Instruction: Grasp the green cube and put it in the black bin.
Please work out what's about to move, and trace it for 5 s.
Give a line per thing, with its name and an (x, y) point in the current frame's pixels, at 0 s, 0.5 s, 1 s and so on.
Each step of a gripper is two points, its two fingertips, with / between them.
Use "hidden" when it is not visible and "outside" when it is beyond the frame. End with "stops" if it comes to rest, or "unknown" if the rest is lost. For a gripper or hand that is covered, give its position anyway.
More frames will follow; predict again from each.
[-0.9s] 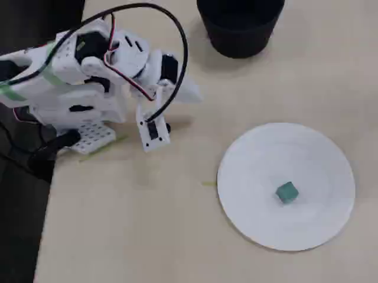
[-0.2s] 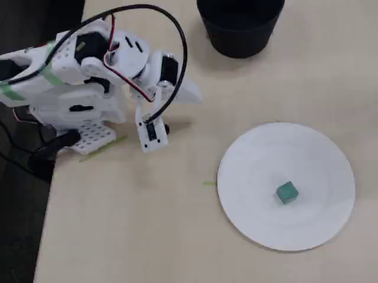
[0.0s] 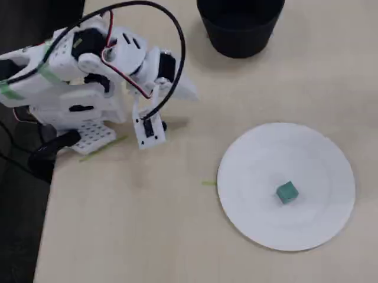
white robot gripper: (198, 100)/(197, 94) (201, 70)/(202, 64) (240, 107)/(245, 102) (265, 115)/(277, 105) (284, 127)/(303, 114) (279, 158)/(301, 144) (275, 186)/(299, 170) (277, 196)/(301, 180) (281, 194)/(301, 179) (281, 195)/(299, 182) (281, 197)/(297, 185)

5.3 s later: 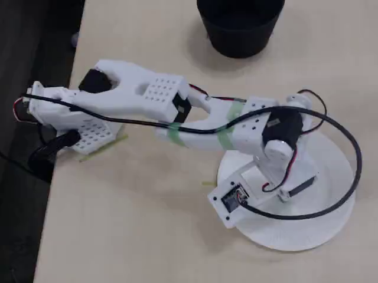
green cube: (287, 192) (302, 12) hidden (240, 23) (238, 22) (236, 20) stops
white robot gripper: (281, 198)/(296, 187) (292, 53)/(310, 41) outside outside outside outside (213, 90)/(211, 84) (210, 99)/(209, 94) stops

